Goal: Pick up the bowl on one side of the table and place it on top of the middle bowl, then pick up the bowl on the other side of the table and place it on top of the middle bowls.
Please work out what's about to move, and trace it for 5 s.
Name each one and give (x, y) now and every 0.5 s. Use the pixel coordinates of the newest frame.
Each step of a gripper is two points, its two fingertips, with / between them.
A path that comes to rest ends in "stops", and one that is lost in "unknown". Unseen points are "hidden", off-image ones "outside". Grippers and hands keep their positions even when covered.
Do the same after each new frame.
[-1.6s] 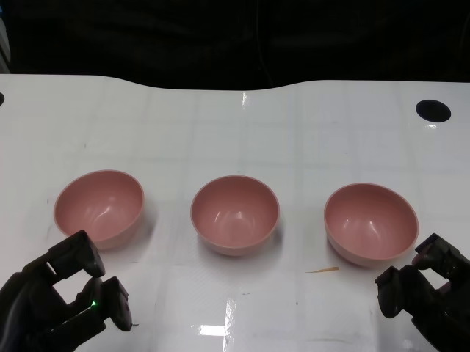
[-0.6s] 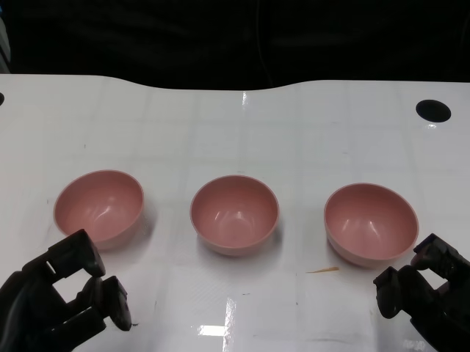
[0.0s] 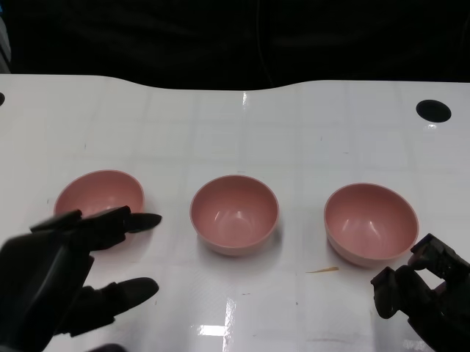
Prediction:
pink bowl: (99, 210) (99, 210) (99, 210) (99, 210) (99, 210) (97, 209) (93, 206) (97, 201) (104, 198) (111, 181) (137, 152)
left gripper: (156, 286)/(160, 219) (146, 278)/(148, 215) (136, 270)/(137, 211) (132, 265)/(132, 210) (126, 261)/(132, 209) (121, 255)/(127, 210) (113, 252)/(119, 214) (121, 237)/(123, 209) (125, 232)/(126, 209) (125, 222)/(126, 196) (141, 203)/(146, 172)

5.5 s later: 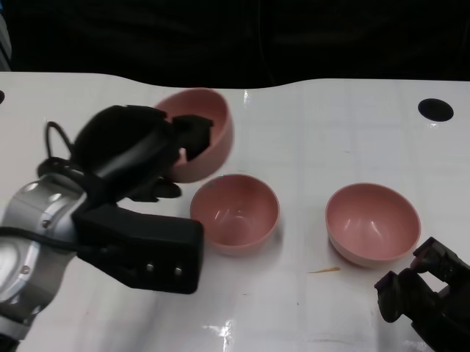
pink bowl: (189, 136) (234, 164) (239, 176) (236, 177) (241, 188) (240, 197) (229, 202) (228, 202) stops
pink bowl: (235, 216) (235, 216) (235, 216) (235, 216) (235, 216) (234, 216) (233, 216) (229, 210) (227, 206) stops
left gripper: (181, 191)/(190, 159) (217, 211)/(233, 183) (222, 219)/(238, 192) (221, 219)/(236, 191) (221, 224)/(237, 203) (217, 232)/(232, 213) (210, 239)/(223, 219) (217, 245)/(230, 216) (232, 257)/(256, 189) (236, 249)/(258, 172) (206, 237)/(236, 205)

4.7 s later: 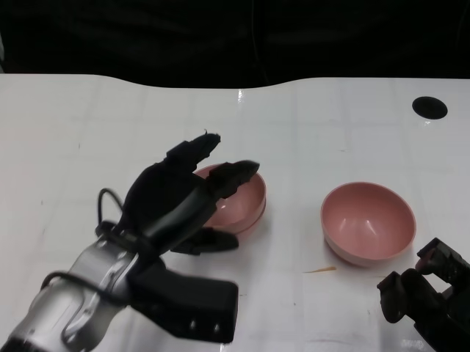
pink bowl: (371, 224) (371, 224) (371, 224) (371, 224) (371, 224) (371, 224) (371, 224) (371, 224) (371, 224) (368, 218) (366, 212)
left gripper: (238, 243)/(258, 165) (184, 232)/(221, 232) (146, 248)/(175, 290) (134, 260)/(148, 324) (107, 289)/(128, 350) (99, 298)/(113, 351) (97, 296)/(108, 351) (97, 293)/(105, 351) (98, 292)/(107, 351) (99, 289)/(109, 351) (101, 287)/(111, 351)
right gripper: (408, 271)/(393, 322) (410, 270)/(395, 321) (410, 271)/(394, 320) (409, 268)/(392, 316) (396, 264)/(390, 297) (396, 257)/(385, 287) (385, 273)/(367, 254) (371, 292)/(346, 218) (365, 290)/(342, 224) (360, 276)/(340, 225) (354, 262)/(339, 225)

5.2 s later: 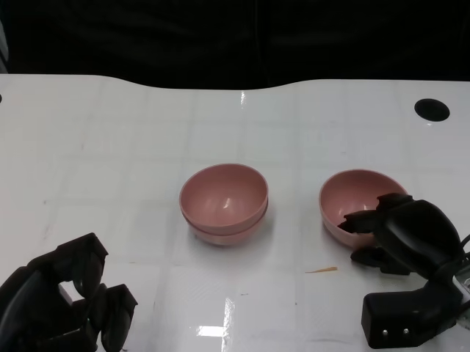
pink bowl: (364, 210) (347, 206) (322, 162) (279, 135) (222, 151) (212, 165) (219, 168) (222, 176) (222, 185) (222, 184) (229, 189)
left gripper: (102, 285)/(112, 351) (102, 285)/(113, 350) (103, 283)/(113, 350) (103, 280)/(115, 349) (107, 279)/(119, 349) (108, 280)/(120, 349) (109, 281)/(121, 351) (110, 282)/(122, 351) (111, 282)/(123, 351) stops
right gripper: (352, 256)/(339, 226) (340, 254)/(338, 230) (321, 212)/(319, 187) (284, 189)/(279, 164) (238, 206)/(227, 183) (228, 217)/(216, 194) (233, 219)/(221, 195) (234, 224)/(220, 201) (234, 230)/(216, 208) (233, 231)/(215, 209) (233, 242)/(205, 195)

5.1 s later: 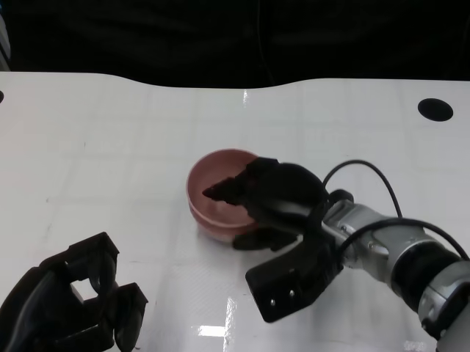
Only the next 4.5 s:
pink bowl: (231, 197) (243, 190) (231, 191) stops
pink bowl: (232, 204) (242, 197) (231, 198) stops
pink bowl: (230, 189) (246, 182) (231, 184) stops
left gripper: (114, 283)/(126, 351) (114, 283)/(126, 351) (114, 282)/(126, 351) (117, 282)/(129, 350) (116, 281)/(128, 349) (109, 281)/(121, 349) (102, 283)/(113, 350) (101, 285)/(110, 351) stops
right gripper: (234, 243)/(203, 193) (246, 257)/(214, 187) (247, 252)/(214, 175) (261, 219)/(220, 131) (310, 206)/(284, 123) (353, 214)/(343, 204) (383, 242)/(366, 303) (399, 251)/(377, 312) (400, 253)/(379, 314) (402, 256)/(381, 317)

